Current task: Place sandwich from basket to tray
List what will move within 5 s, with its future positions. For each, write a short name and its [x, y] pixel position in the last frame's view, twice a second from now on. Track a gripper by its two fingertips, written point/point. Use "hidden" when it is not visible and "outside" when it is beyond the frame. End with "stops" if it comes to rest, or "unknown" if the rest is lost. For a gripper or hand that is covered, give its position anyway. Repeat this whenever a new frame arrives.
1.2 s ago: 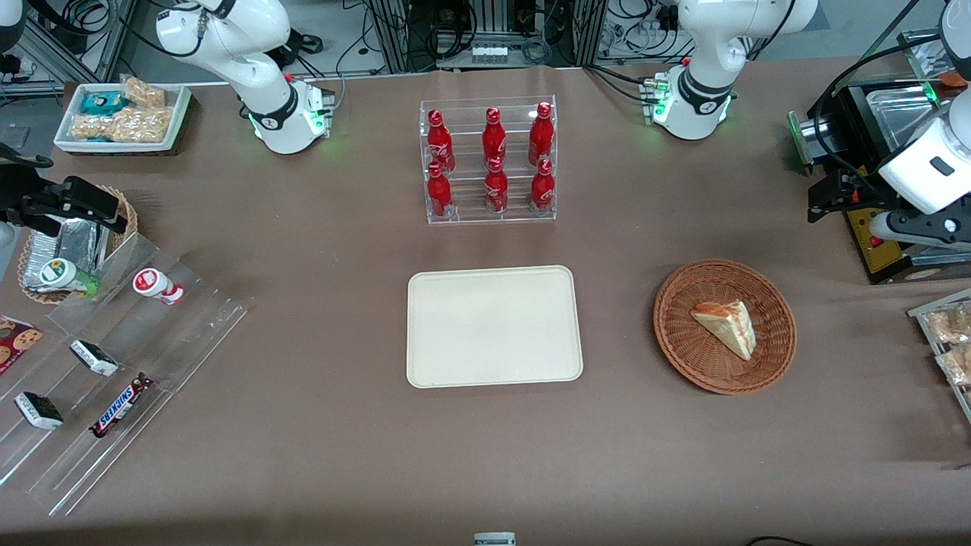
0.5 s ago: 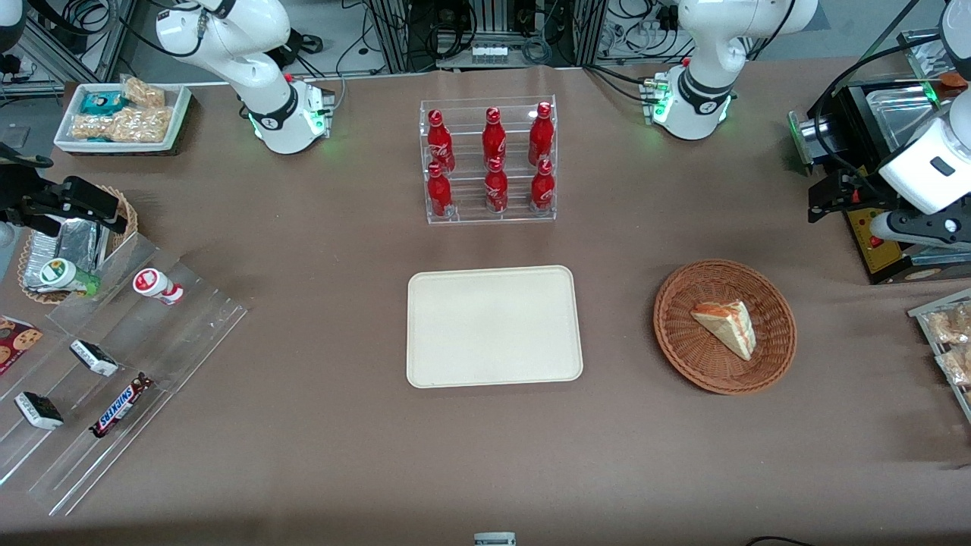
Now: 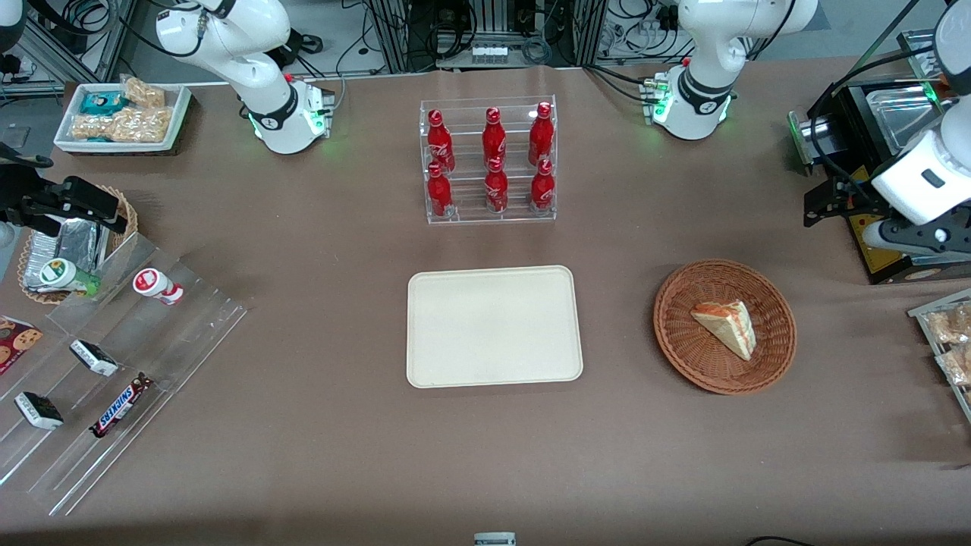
triangular sandwich: [728, 326] [728, 326] [728, 326] [728, 326] [724, 328] [716, 332] [646, 342] [542, 345] [498, 337] [493, 326] [493, 326]
gripper: [808, 222]/[871, 230] [785, 267]/[841, 274] [743, 298]/[789, 297] [730, 330]/[761, 306] [722, 340]/[737, 308] [718, 333]/[724, 321] [645, 336]/[650, 331] [535, 331]/[540, 329] [497, 319]/[502, 318] [493, 309]/[500, 308] [477, 312]/[512, 308]

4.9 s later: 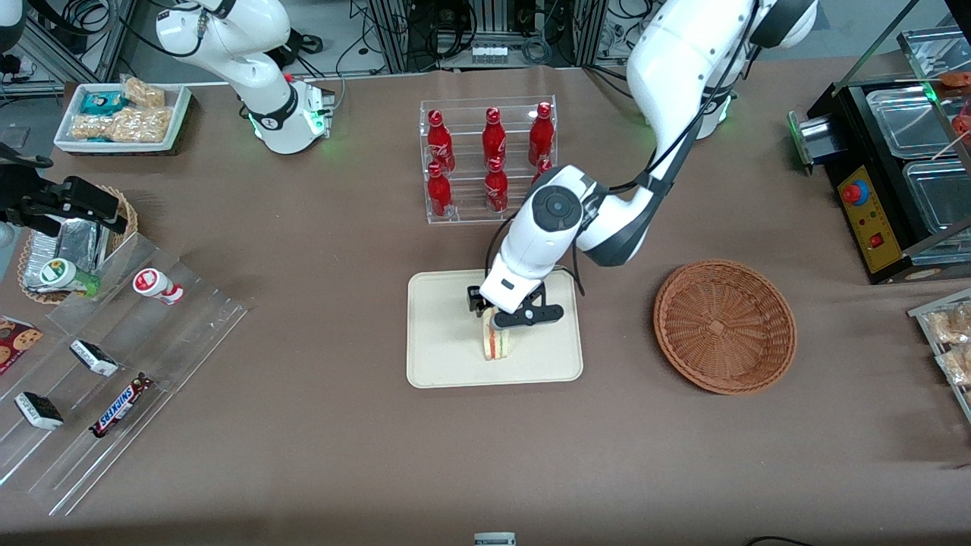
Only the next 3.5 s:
gripper: [479, 314]/[506, 310] [524, 313]/[571, 302] [639, 321]/[687, 310] [721, 288]/[774, 280] [751, 234]/[807, 231] [786, 221]/[847, 223] [789, 233]/[851, 235] [791, 230]/[853, 233]

